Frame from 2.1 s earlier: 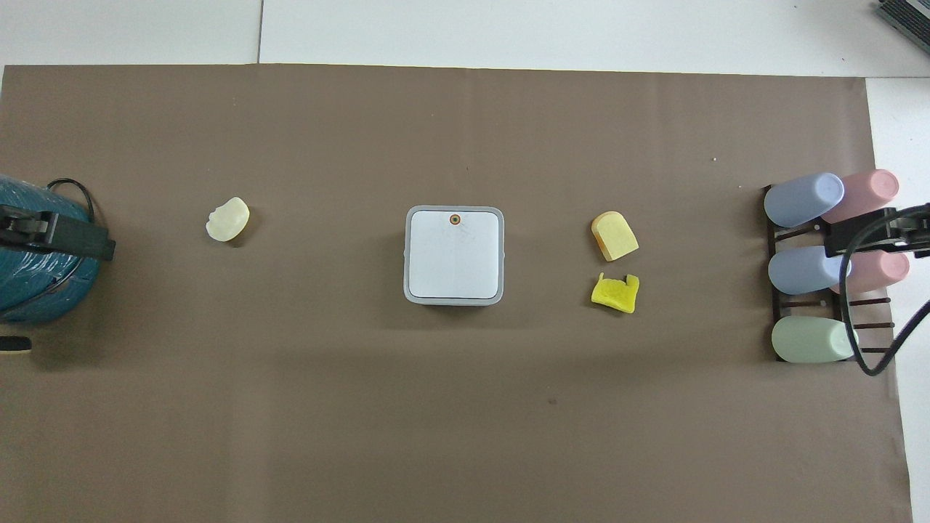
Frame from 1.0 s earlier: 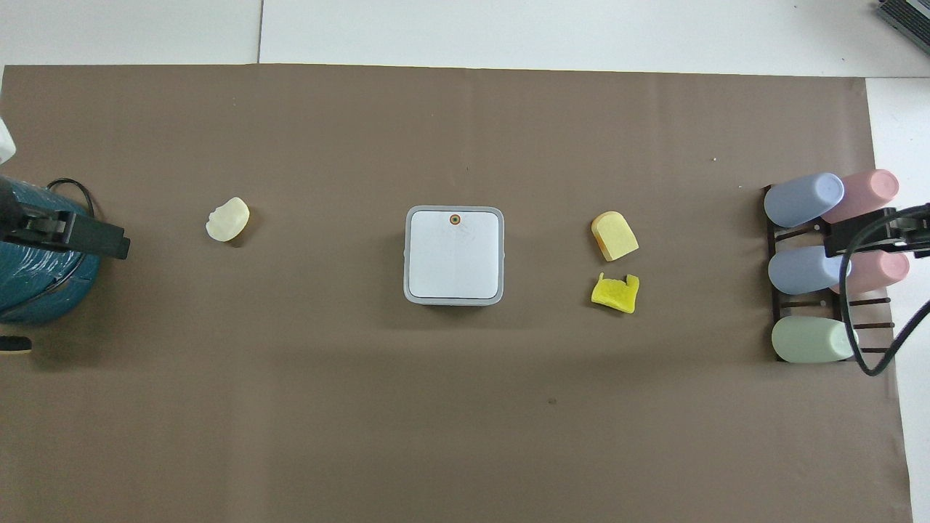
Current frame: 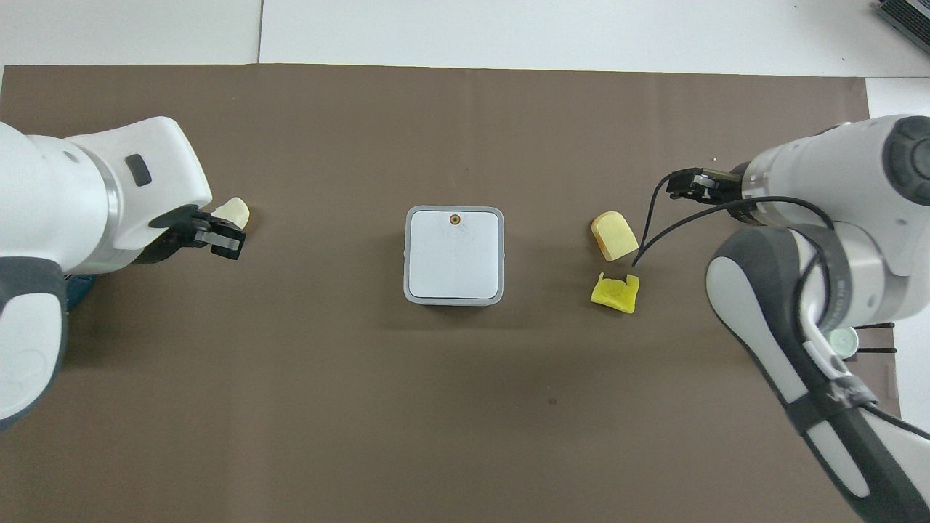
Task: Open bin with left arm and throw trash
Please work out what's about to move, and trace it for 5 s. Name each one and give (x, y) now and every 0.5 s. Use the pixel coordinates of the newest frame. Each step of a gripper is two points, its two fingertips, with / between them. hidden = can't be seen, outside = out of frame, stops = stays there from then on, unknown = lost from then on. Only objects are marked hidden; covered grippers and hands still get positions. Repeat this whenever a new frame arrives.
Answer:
pale yellow food chunk: (615, 235) (615, 235) (615, 235) (611, 238) (606, 241) (603, 241) (604, 234) (594, 212) (554, 190) (476, 221) (445, 252)
robot's left gripper: (223, 228)/(222, 227) (317, 207)/(316, 207) (425, 220)/(424, 220) (447, 227)/(447, 227) (456, 220)/(456, 219) (448, 230)/(448, 230) (410, 289)/(409, 289) (348, 296)/(347, 296) (303, 259)/(266, 253) (264, 233)/(205, 221) (247, 218)/(192, 205)
robot's right gripper: (738, 210)/(680, 194) (656, 220)/(611, 197) (651, 237)/(610, 210) (641, 247)/(601, 219) (634, 252)/(594, 223) (623, 251)/(588, 226) (605, 233)/(599, 229) (607, 192)/(603, 188) (497, 183)/(494, 178) (468, 214)/(464, 208) (470, 242)/(446, 208)

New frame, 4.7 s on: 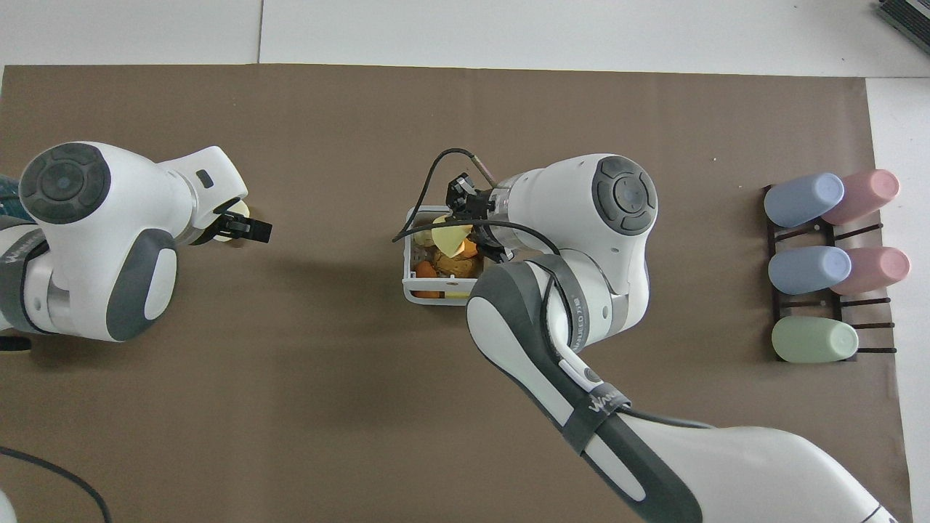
cream food scrap: (227, 219) (227, 219) (230, 218) (244, 214) (293, 205) (367, 203) (422, 218) (433, 231) stops
pale yellow food chunk: (452, 237) (439, 265) stops
bright yellow food scrap: hidden hidden hidden (615, 293) (615, 294) (615, 296) (616, 296) (618, 294) (600, 257) (565, 230) (473, 243)
robot's left gripper: (255, 227)/(198, 215) (247, 218)/(195, 205) (241, 229)/(215, 220) (241, 221)/(234, 218) (299, 211)/(293, 209) (368, 208)/(362, 206) (441, 233)/(430, 230) (461, 237)/(410, 225) (440, 239)/(386, 226) (338, 244)/(277, 225) (249, 253)/(176, 239)
robot's right gripper: (463, 234)/(452, 219) (477, 243)/(445, 196) (620, 211)/(572, 176) (661, 262)/(610, 248) (652, 289)/(603, 281) (645, 293)/(596, 286) (640, 299)/(597, 293) (618, 293)/(612, 293) (612, 248)/(611, 247) (519, 212)/(518, 211) (464, 244)/(451, 231)

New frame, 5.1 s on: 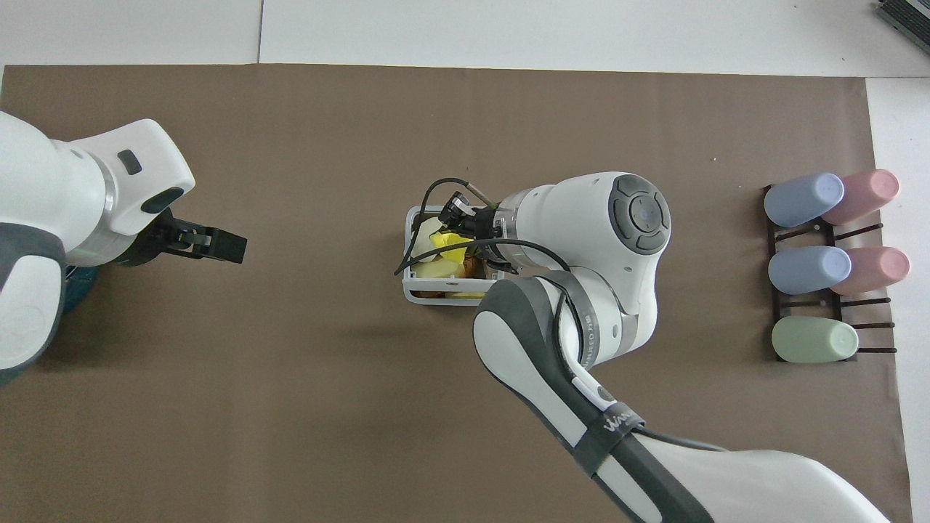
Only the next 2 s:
robot's left gripper: (234, 250)/(161, 238) (133, 239)/(49, 236) (111, 249)/(25, 245) (110, 250)/(24, 244) (102, 250)/(14, 244)
robot's right gripper: (468, 249)/(447, 231) (483, 255)/(442, 217) (606, 194)/(553, 166) (749, 196)/(686, 178) (852, 234)/(774, 223)

